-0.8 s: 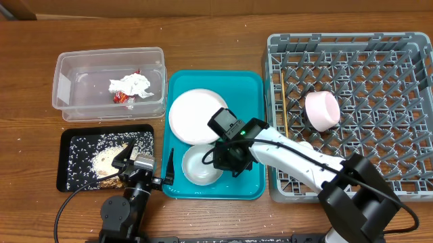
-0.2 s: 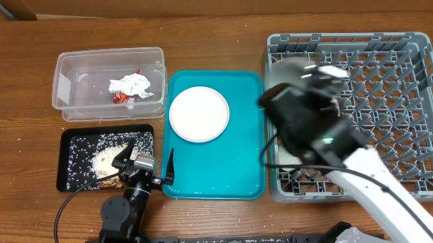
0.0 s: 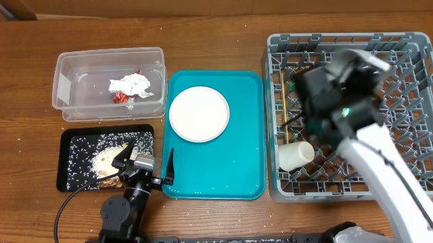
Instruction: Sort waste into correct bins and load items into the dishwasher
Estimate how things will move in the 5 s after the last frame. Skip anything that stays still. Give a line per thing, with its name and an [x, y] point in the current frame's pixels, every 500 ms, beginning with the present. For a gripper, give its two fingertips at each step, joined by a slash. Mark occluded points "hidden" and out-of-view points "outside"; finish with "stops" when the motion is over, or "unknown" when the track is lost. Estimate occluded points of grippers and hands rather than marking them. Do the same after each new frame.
small white bowl: [345, 66] [384, 98] [353, 103] [344, 109] [344, 109] [344, 109] [344, 109] [344, 109] [344, 109] hidden hidden
pale pink plate: [199, 114] [199, 114] [199, 114] [199, 114] [199, 116] [214, 123] [284, 106] [354, 89] [388, 85] [374, 93] hidden
robot's right gripper: [376, 93]/[376, 93] [390, 108]/[390, 108] [352, 107]/[376, 110] [243, 91]/[269, 95] [228, 121]/[244, 124] [234, 126]/[235, 126] [325, 88]/[325, 88] [414, 91]/[414, 91] [398, 91]/[404, 93] [350, 91]/[385, 103] [321, 104]/[364, 113]

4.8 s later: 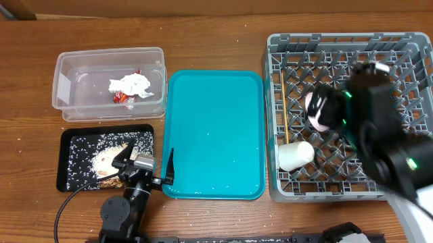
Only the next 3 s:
robot's right gripper: [314, 95]/[356, 106] [331, 91]/[379, 92] [311, 133]/[348, 129] [307, 138]/[342, 133] stops

